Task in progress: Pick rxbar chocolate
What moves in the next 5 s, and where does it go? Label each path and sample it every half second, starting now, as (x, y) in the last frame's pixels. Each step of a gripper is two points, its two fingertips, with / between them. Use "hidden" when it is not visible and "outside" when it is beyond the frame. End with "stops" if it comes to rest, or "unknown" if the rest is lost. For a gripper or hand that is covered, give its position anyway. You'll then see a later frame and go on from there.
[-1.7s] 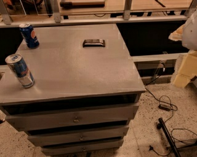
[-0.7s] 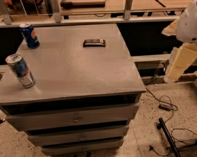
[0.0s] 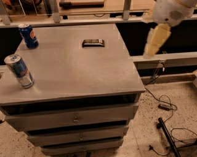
robot gripper: (147, 57)/(142, 20) (131, 46)/(128, 10) (125, 41)/(123, 6) (123, 41)/(122, 6) (114, 41)/(116, 10) (102, 42)/(107, 16) (90, 43)/(99, 22) (89, 44)/(98, 24) (87, 49)/(94, 32) (87, 52)/(93, 35) (87, 52)/(92, 36)

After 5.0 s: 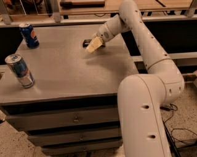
robot gripper: (87, 52)/(92, 36) (85, 51)/(90, 38) (85, 48)/(88, 39) (85, 47)/(87, 40) stops

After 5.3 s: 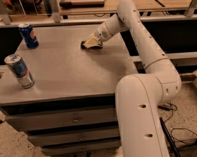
robot gripper: (85, 47)/(87, 40) (85, 47)/(87, 40) (85, 47)/(87, 41) (85, 47)/(87, 41) (85, 47)/(87, 41) (84, 49)/(86, 40) (83, 53)/(86, 39) (86, 52)/(91, 34) (84, 52)/(89, 36) (83, 50)/(86, 41) (82, 49)/(84, 43)

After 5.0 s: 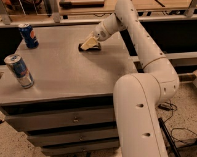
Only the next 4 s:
dark chocolate RXBAR: (90, 47) (90, 47) (90, 47) (90, 47) (90, 47) (90, 47) (90, 47) (88, 44) (85, 36)
robot gripper: (82, 49)/(84, 43) (82, 49)/(84, 43) (82, 49)/(84, 43) (82, 49)/(84, 43) (82, 49)/(84, 43) (82, 49)/(84, 43) (82, 49)/(84, 43) (80, 46)/(82, 40) (77, 39)/(78, 31)

